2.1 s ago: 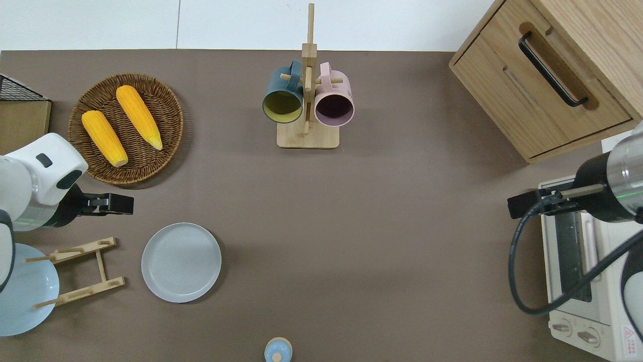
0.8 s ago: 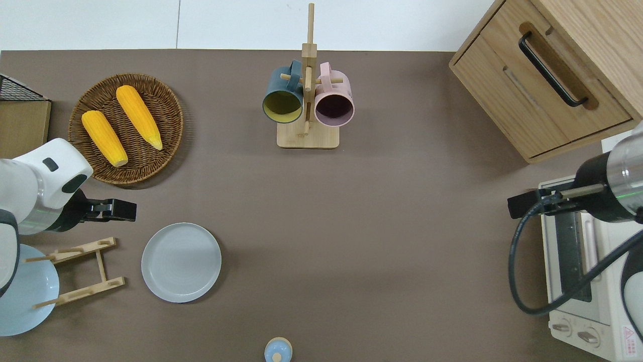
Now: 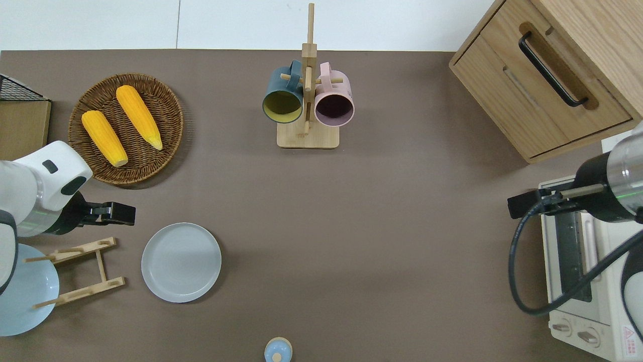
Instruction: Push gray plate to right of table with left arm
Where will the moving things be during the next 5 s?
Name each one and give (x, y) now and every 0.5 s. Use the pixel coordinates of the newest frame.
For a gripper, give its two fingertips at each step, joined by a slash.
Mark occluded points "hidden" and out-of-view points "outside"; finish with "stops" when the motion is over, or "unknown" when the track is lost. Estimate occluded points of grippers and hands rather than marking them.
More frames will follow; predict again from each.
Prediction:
robot's left gripper: (132, 222)/(85, 224) (142, 233)/(97, 233) (151, 245)/(108, 247) (144, 248)/(103, 251) (141, 256)/(103, 259) (148, 260)/(110, 262) (153, 262)/(116, 264) (166, 261)/(130, 261) (162, 261)/(143, 261) (154, 260)/(150, 260) (155, 260)/(153, 260)

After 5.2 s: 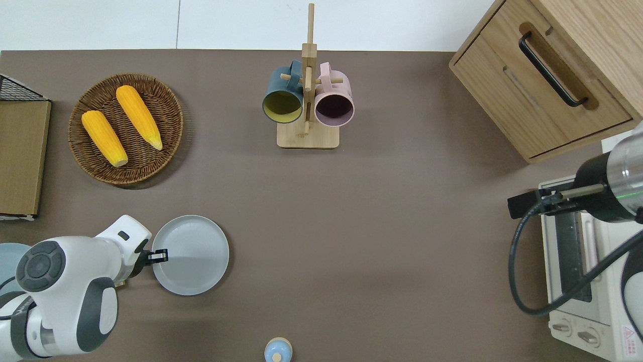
gray plate: (190, 255) (214, 252) (242, 251) (268, 246) (304, 244) (342, 244) (382, 243) (399, 245) (416, 247) stops
robot's left gripper: (159, 260)/(157, 260) (183, 260)/(181, 260) (212, 261)/(210, 262) (237, 258)/(235, 259) (270, 259)/(268, 260) (314, 258)/(312, 259) (350, 260)/(348, 261) (374, 262)/(373, 263) (386, 264)/(384, 265) (390, 264)/(387, 265) (399, 255)/(372, 268)

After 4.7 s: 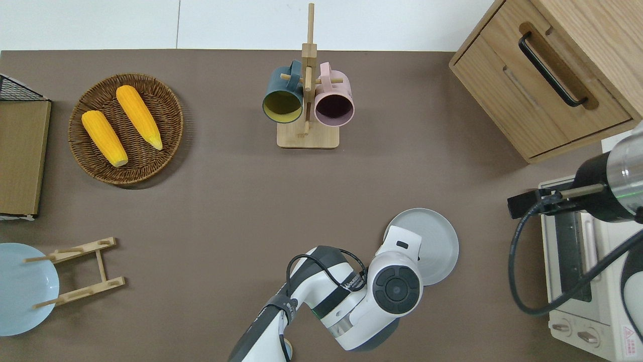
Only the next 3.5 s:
robot's left gripper: (393, 261)/(383, 266) (401, 253)/(369, 268) (377, 246)/(343, 260) (340, 218)/(301, 232) (276, 203)/(230, 213) (191, 189)/(140, 200) (118, 195)/(62, 205) (100, 225)/(45, 232)

